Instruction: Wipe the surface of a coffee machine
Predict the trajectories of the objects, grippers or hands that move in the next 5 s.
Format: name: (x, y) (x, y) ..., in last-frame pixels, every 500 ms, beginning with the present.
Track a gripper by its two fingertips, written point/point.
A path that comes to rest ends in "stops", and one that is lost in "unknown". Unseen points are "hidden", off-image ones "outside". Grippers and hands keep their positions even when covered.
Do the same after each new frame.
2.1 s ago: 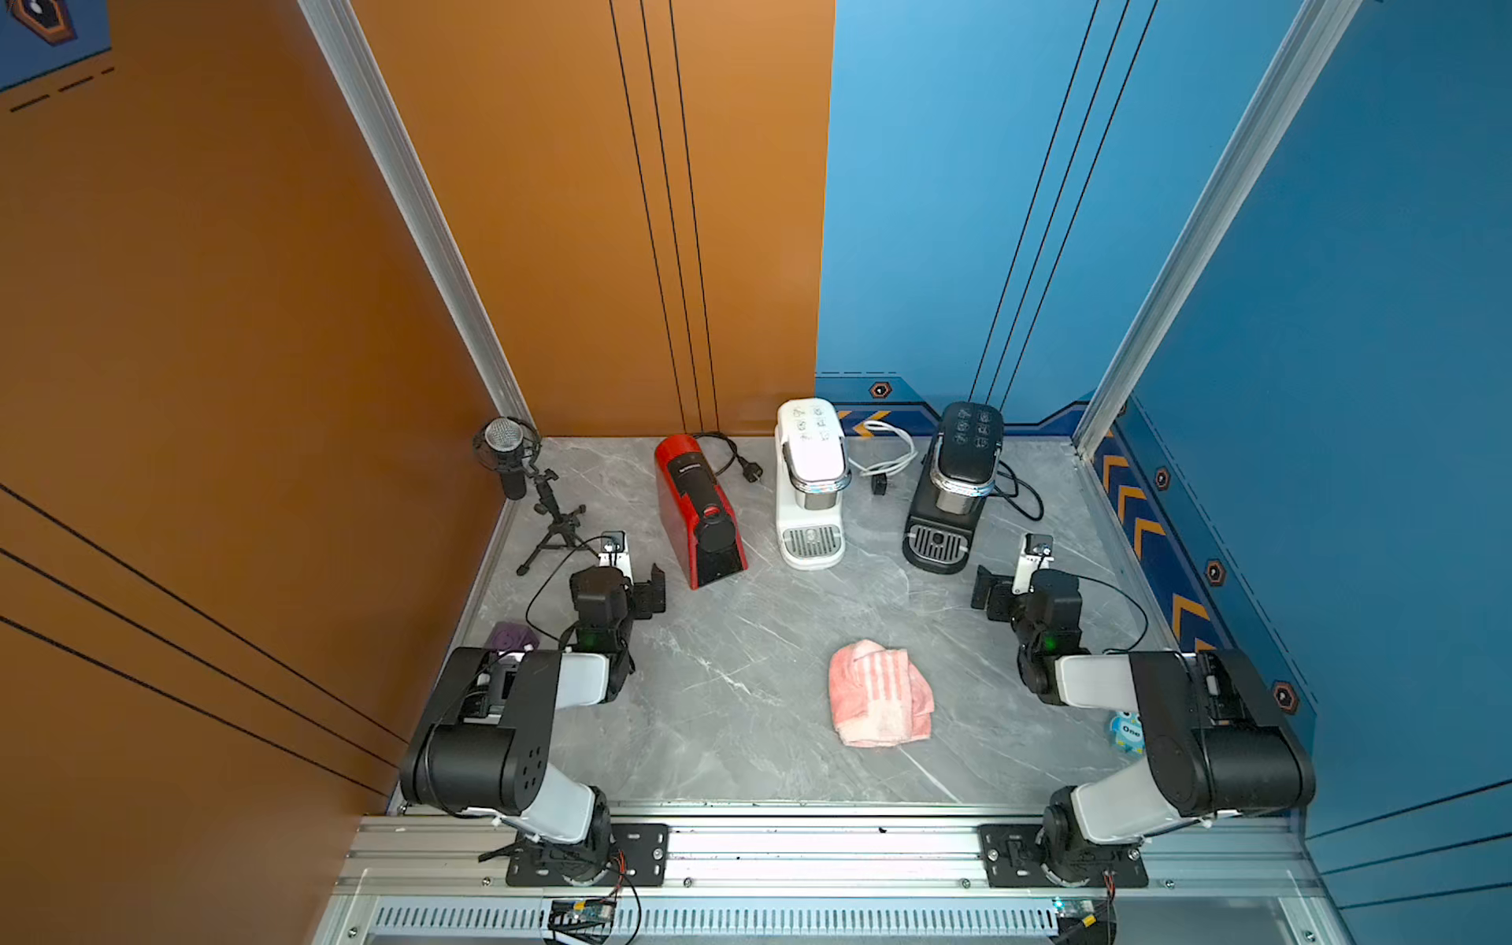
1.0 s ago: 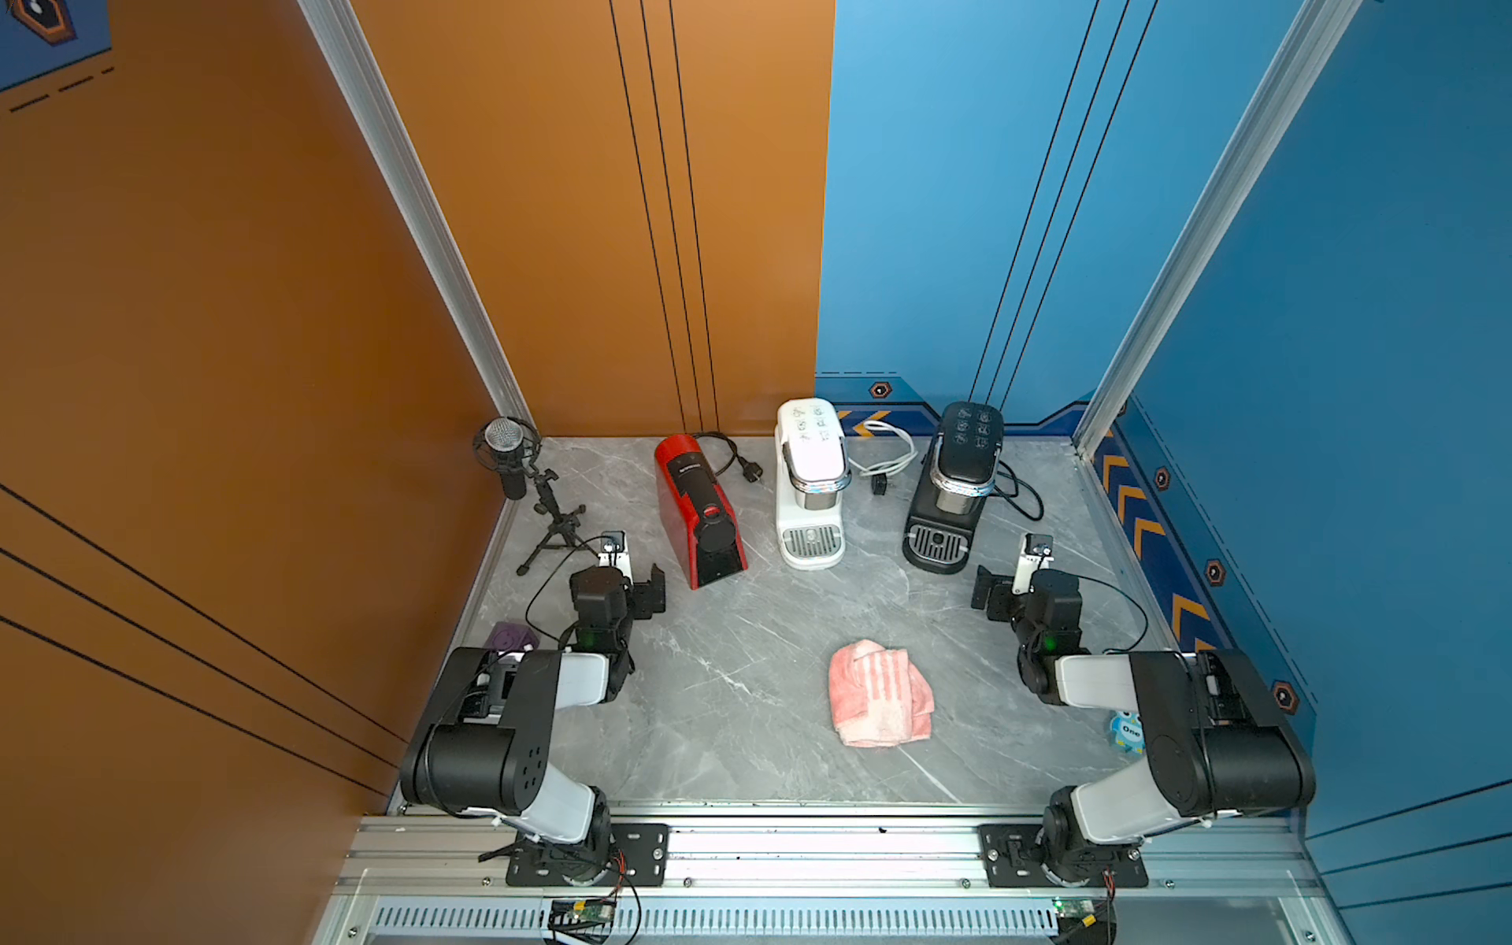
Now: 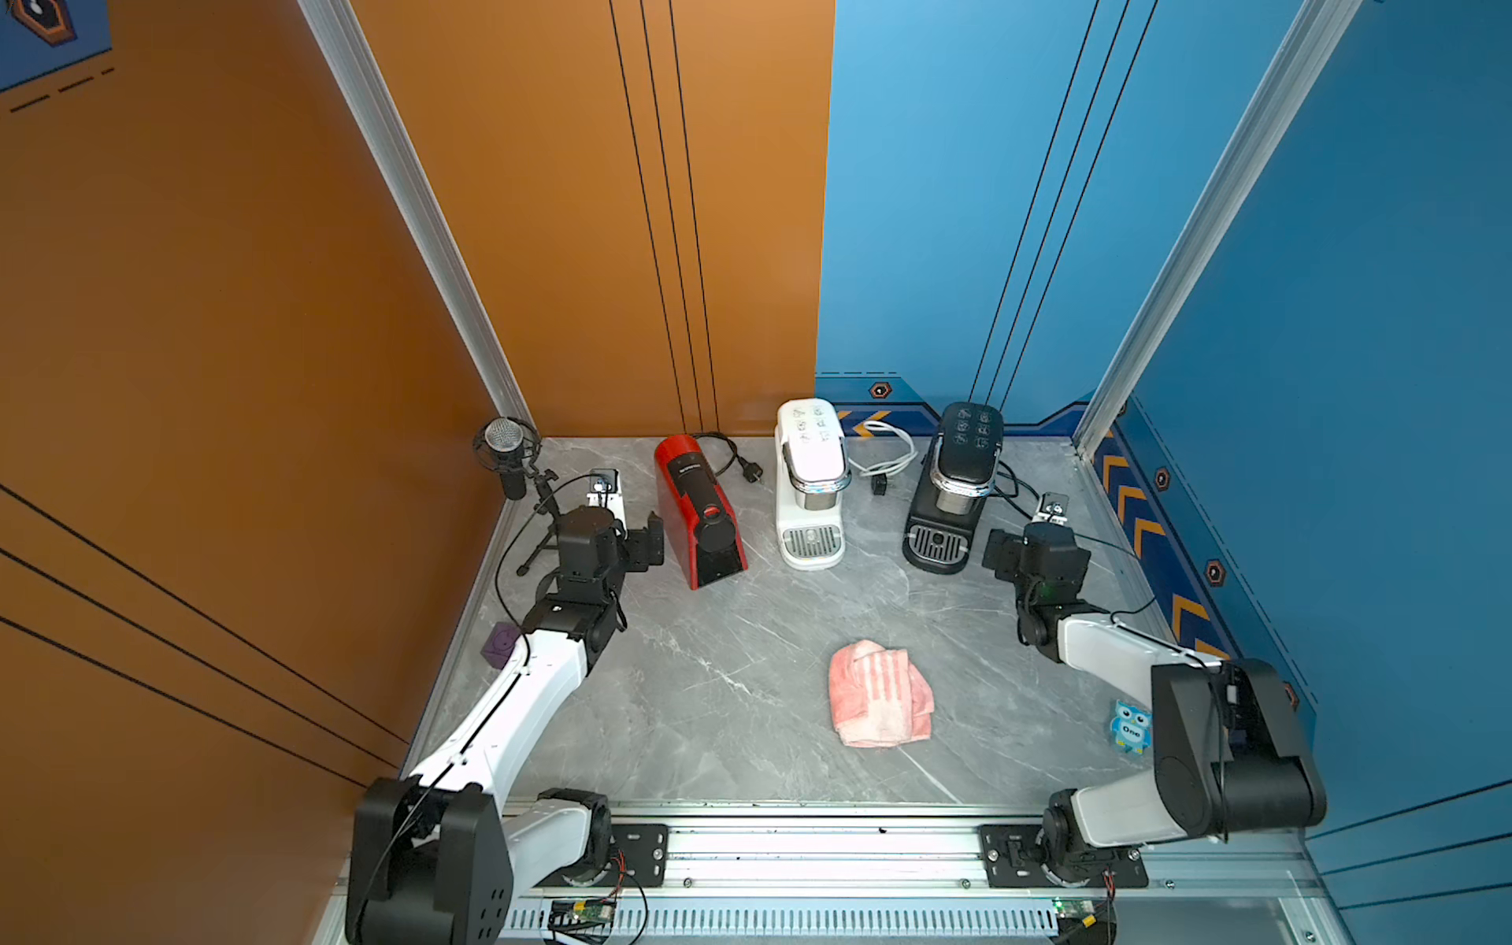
robot's left gripper: (589, 515)/(652, 516) (539, 544)/(600, 514) (592, 552)/(633, 529) (670, 609)/(704, 608) (675, 602)/(706, 602) (676, 584)/(706, 581) (676, 584)/(692, 580) (681, 577)/(682, 577) (668, 597)/(669, 597) (661, 611)/(699, 603) (687, 577)/(723, 576)
robot's right gripper: (1001, 535)/(1063, 548) (1035, 532)/(1071, 558) (986, 547)/(1024, 565) (941, 558)/(981, 570) stops

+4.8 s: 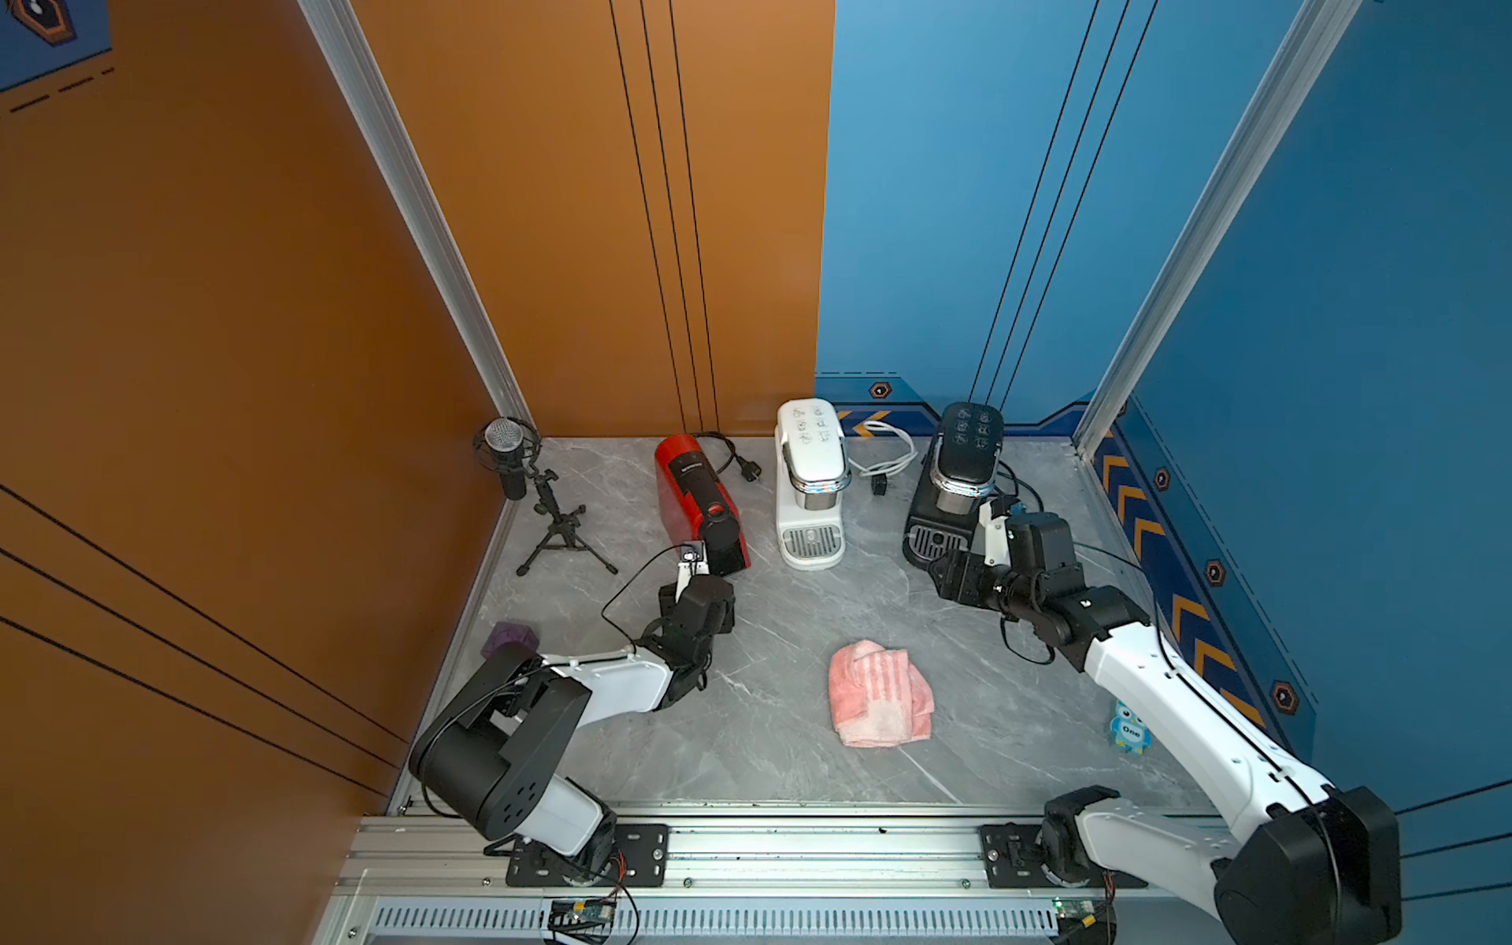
robot's left gripper: (682, 585)/(720, 583) (676, 575)/(705, 570) (676, 576)/(683, 574) (678, 581)/(678, 580) (664, 606)/(667, 605) (671, 584)/(705, 579) (688, 571)/(726, 571) (672, 573)/(700, 567) (672, 564)/(693, 561) (680, 561)/(681, 560) (679, 567)/(679, 567)

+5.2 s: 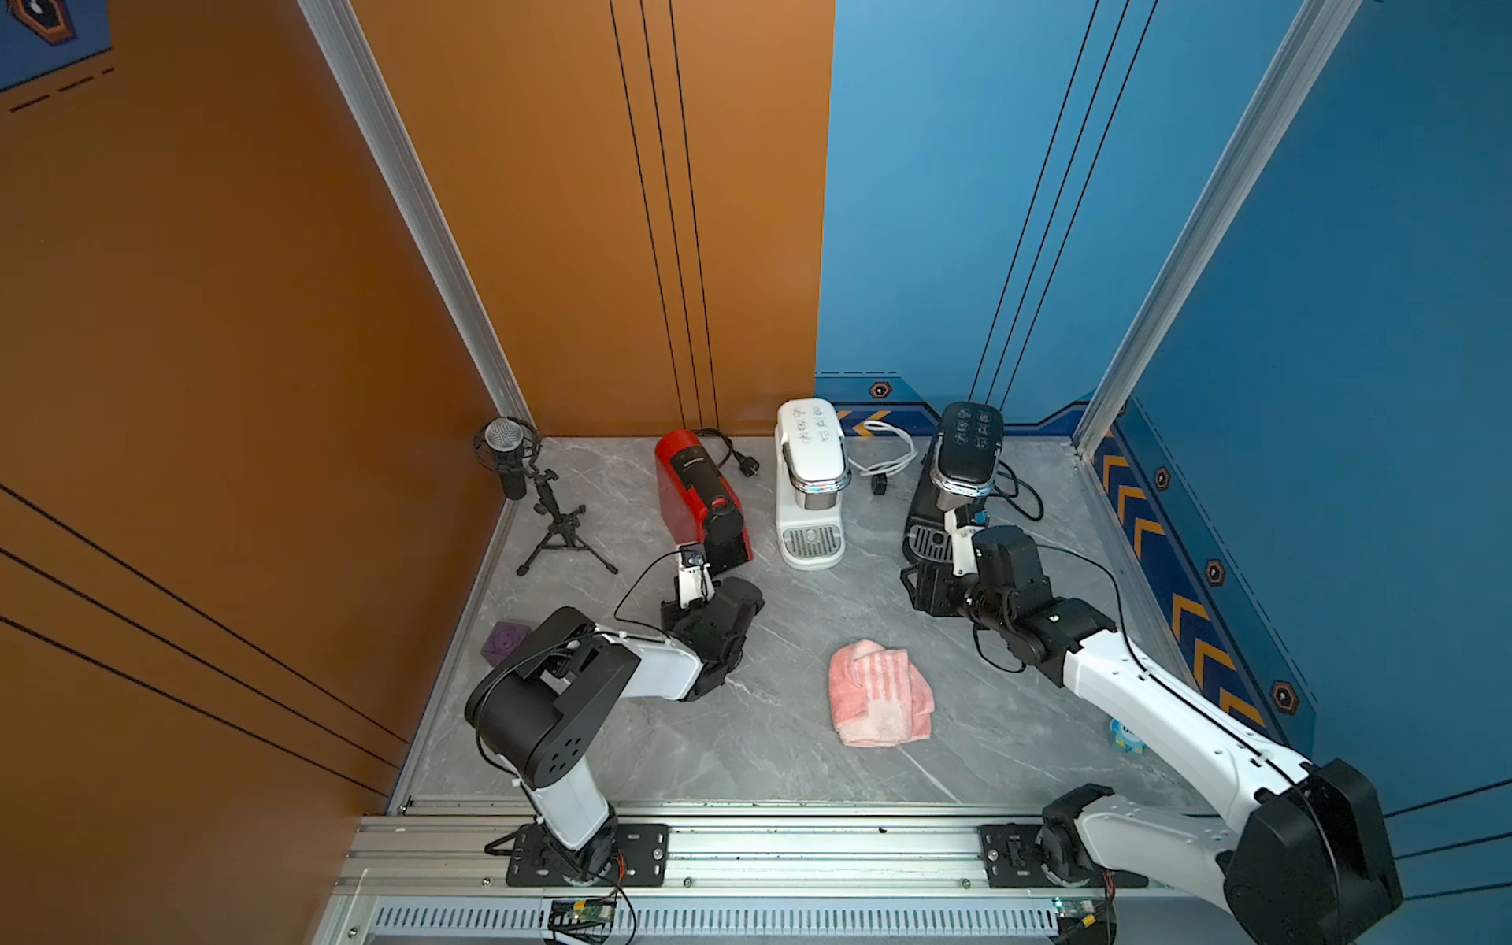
red coffee machine: (704, 506) (704, 506) (704, 506) (704, 506) (704, 506) (704, 506) (704, 507) (705, 525) (717, 576) (723, 607) (723, 607)
robot's left gripper: (677, 579)/(678, 579) (627, 576)/(660, 563) (588, 567)/(642, 539) (592, 602)/(643, 569) (598, 621)/(649, 587) (593, 622)/(645, 588) (591, 622)/(644, 588) (591, 622)/(644, 588) (597, 617)/(651, 585) stops
robot's right gripper: (902, 573)/(939, 575) (850, 575)/(891, 568) (722, 520)/(783, 500) (684, 525)/(740, 501) (688, 530)/(740, 503) (689, 515)/(735, 496) (688, 516)/(733, 497) (688, 534)/(735, 515) (704, 605)/(755, 583) (706, 630)/(760, 608) (710, 625)/(777, 596)

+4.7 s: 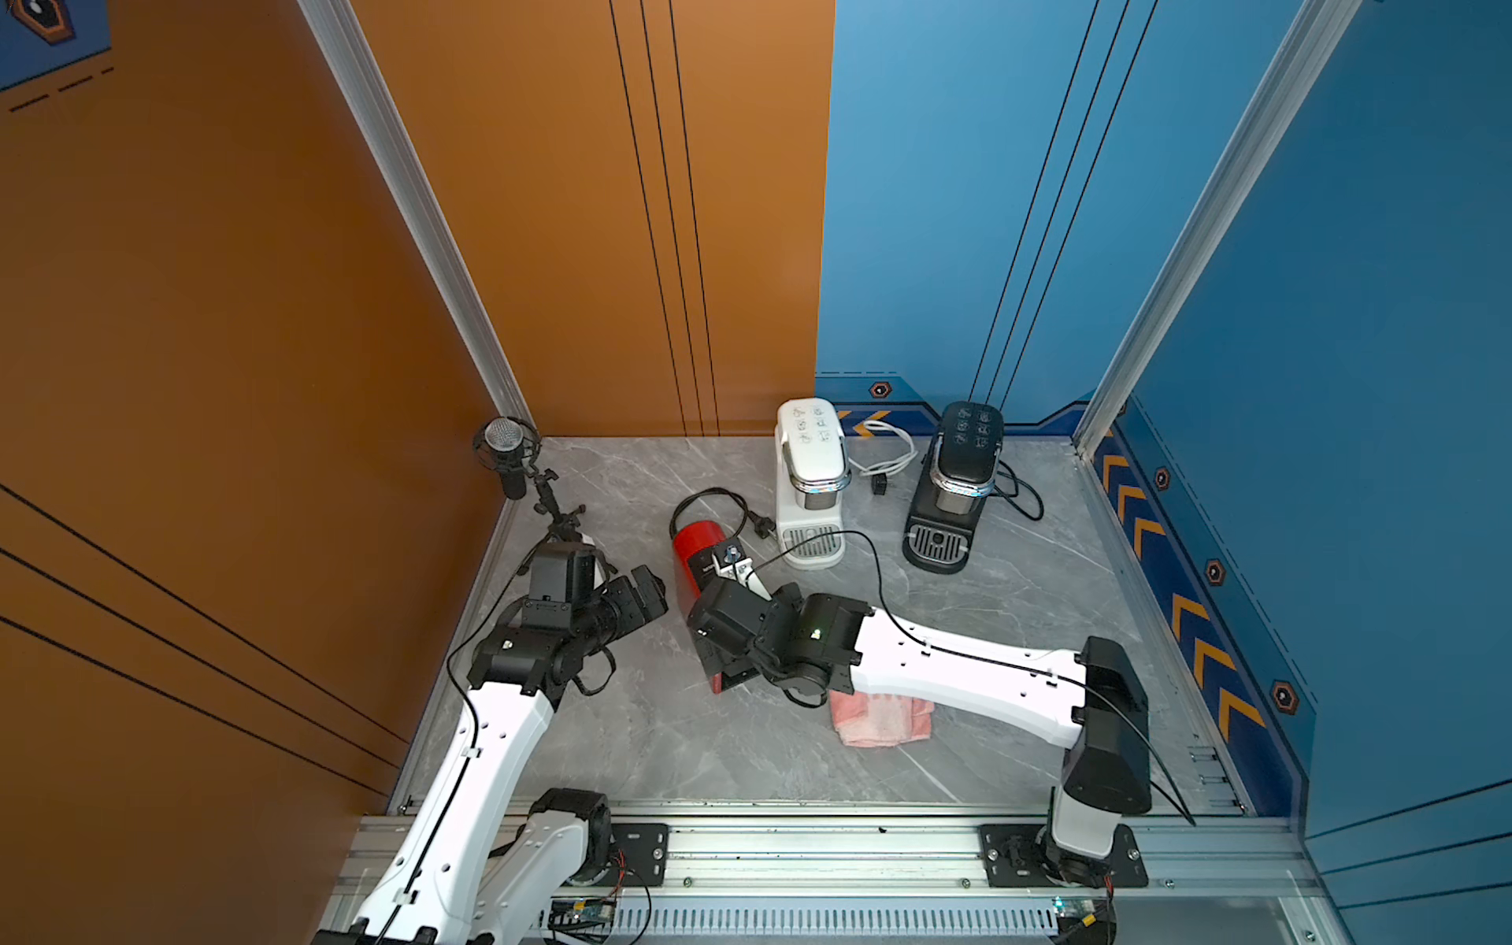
pink cloth: (879, 695) (879, 695) (879, 695) (879, 695) (879, 695) (879, 697) (822, 661) (766, 624) (719, 589) (713, 558) (732, 563)
robot's left gripper: (608, 614)/(662, 585) (607, 600)/(661, 571) (628, 590)/(683, 568) (645, 591)/(700, 576) (651, 595)/(706, 577) (651, 596)/(704, 575) (648, 595)/(701, 573) (626, 592)/(678, 564) (624, 603)/(676, 573) stops
robot's right gripper: (706, 629)/(770, 602) (723, 623)/(791, 593) (795, 563)/(863, 545) (916, 590)/(972, 593) (910, 677)/(966, 682) (863, 689)/(915, 689) (874, 662)/(878, 662) (811, 591)/(815, 590) (719, 575)/(722, 574) (697, 532)/(701, 531) (751, 580)/(755, 579)

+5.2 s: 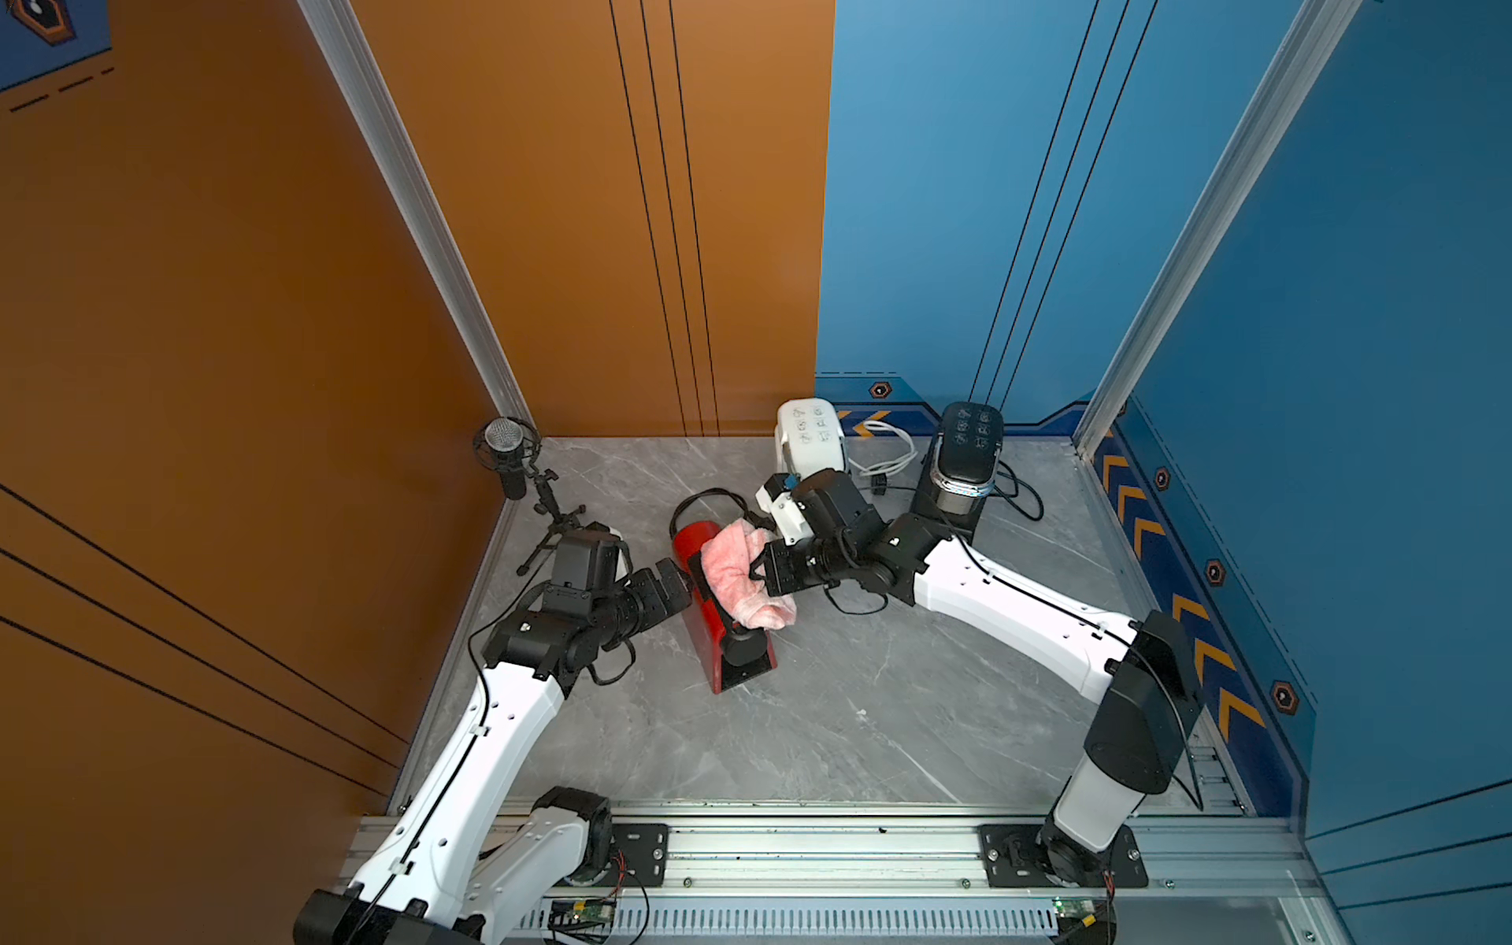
pink cloth: (747, 574) (768, 602) (768, 626) (752, 591) (752, 603) (766, 655) (756, 605) (754, 614) (749, 579) (757, 585) (772, 605)
robot's left gripper: (639, 611)/(690, 581) (640, 599)/(693, 567) (630, 589)/(684, 558) (639, 602)/(691, 570) (667, 607)/(720, 578) (670, 608)/(722, 580) (672, 619)/(724, 592) (682, 643)/(734, 616) stops
robot's right gripper: (752, 571)/(755, 570) (764, 594)/(768, 594) (759, 621)/(762, 620) (752, 599)/(755, 599) (728, 545)/(730, 545) (759, 647)/(762, 647) (754, 600)/(757, 600) (751, 606)/(754, 606) (747, 571)/(749, 572) (759, 574)/(762, 575) (772, 598)/(776, 598)

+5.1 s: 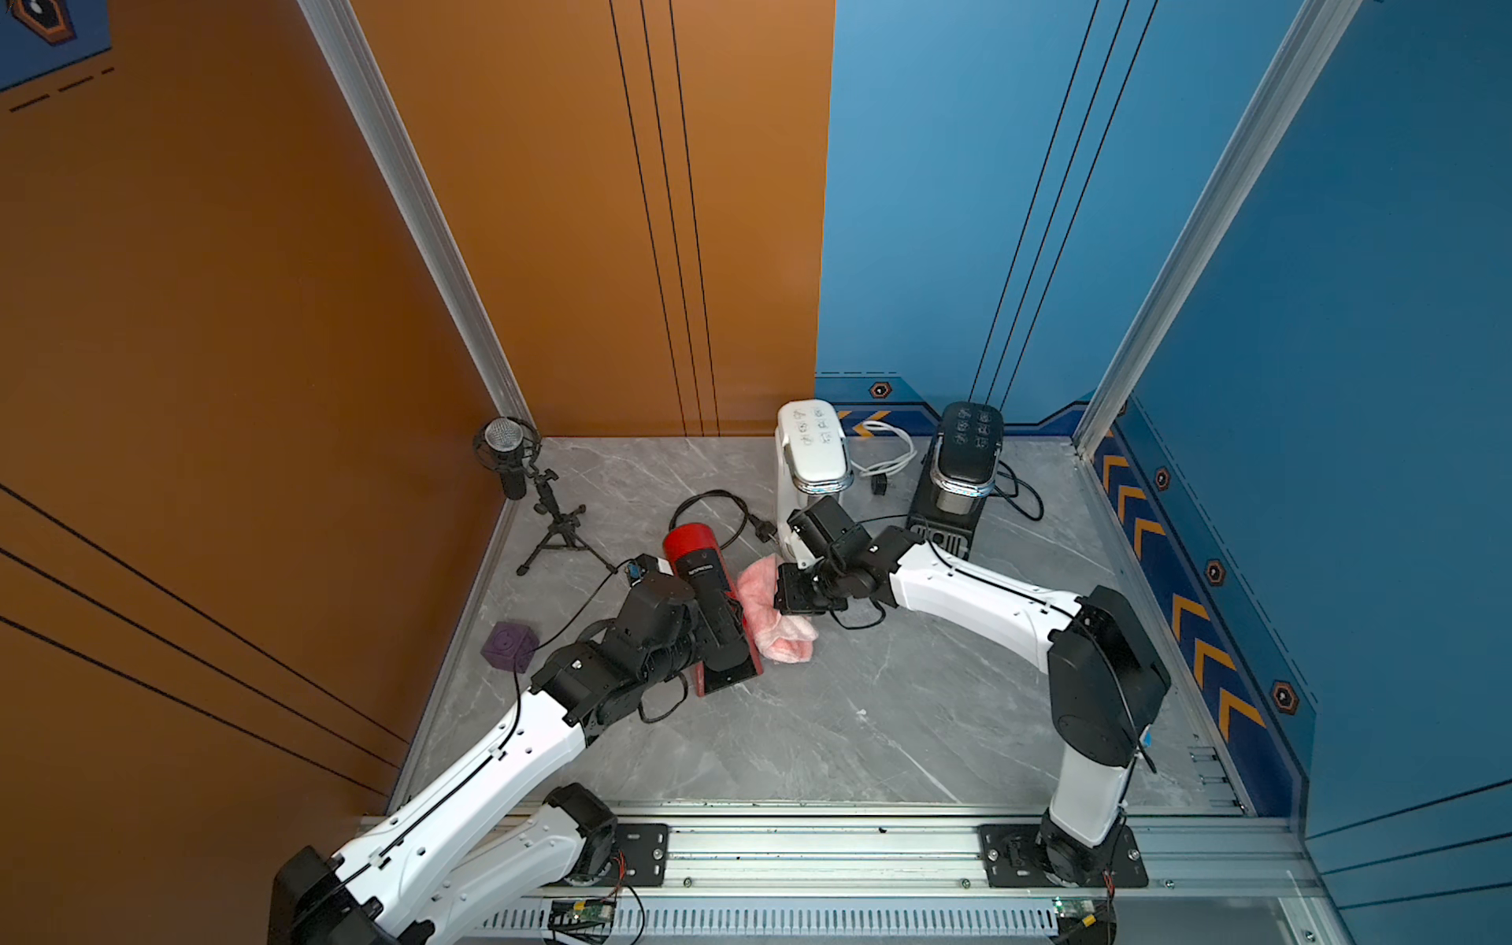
pink cloth: (775, 610) (848, 600) (863, 593) (868, 587) (837, 563) (784, 533) (769, 536) (751, 546) (739, 553) (723, 535) (699, 501)
robot's left gripper: (691, 636)/(741, 607) (699, 631)/(753, 606) (721, 623)/(777, 601) (721, 619)/(774, 597) (700, 564)/(756, 551) (754, 542)/(796, 534) (762, 534)/(766, 533) (737, 543)/(741, 541) (729, 541)/(746, 535) (716, 527)/(720, 526) (685, 480)/(690, 478)
robot's right gripper: (776, 602)/(779, 602) (850, 595)/(853, 594) (875, 584)/(879, 583) (872, 583)/(876, 582) (860, 542)/(863, 542) (782, 532)/(784, 532) (770, 531)/(772, 532) (756, 542)/(759, 542) (731, 557)/(734, 557) (742, 560)/(769, 560) (749, 604)/(787, 592)

